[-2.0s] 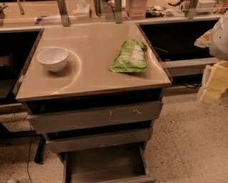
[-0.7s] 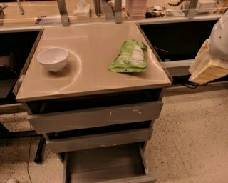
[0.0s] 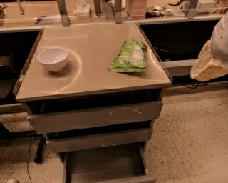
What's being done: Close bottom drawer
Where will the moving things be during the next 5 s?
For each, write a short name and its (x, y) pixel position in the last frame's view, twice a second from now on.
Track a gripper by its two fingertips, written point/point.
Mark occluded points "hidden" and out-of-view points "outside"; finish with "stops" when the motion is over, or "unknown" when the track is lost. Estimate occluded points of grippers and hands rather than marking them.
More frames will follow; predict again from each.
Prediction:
robot gripper with yellow fingers: (191, 71)/(192, 77) (193, 105)/(194, 111) (188, 144)/(190, 149) (188, 152)/(189, 157) (182, 165)/(183, 170) (164, 182)/(165, 182) outside outside outside outside outside

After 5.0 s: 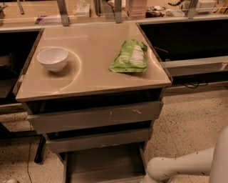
gray wooden drawer: (105, 167) (105, 167) (105, 167) (105, 167) (105, 167) (105, 167) (105, 167) (105, 167) (105, 166) (105, 165) (104, 160)

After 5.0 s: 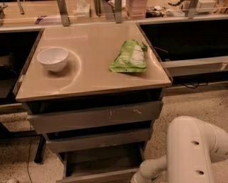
gray wooden drawer: (104, 160) (104, 157) (104, 157) (104, 157) (104, 157) (103, 154) (103, 152) (103, 151) (103, 149) stops
robot gripper with yellow fingers: outside outside outside outside (122, 175)/(123, 178) (122, 174)/(122, 177) (121, 172)/(122, 177) (120, 170)/(120, 180) (119, 167)/(119, 182) (119, 167)/(119, 182) (120, 169)/(119, 182)

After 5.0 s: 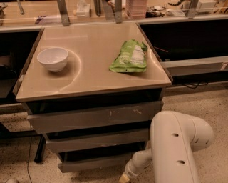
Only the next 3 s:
robot gripper with yellow fingers: (120, 169)/(119, 182) (121, 172)/(121, 175) (120, 167)/(120, 170) (119, 164)/(119, 167) stops

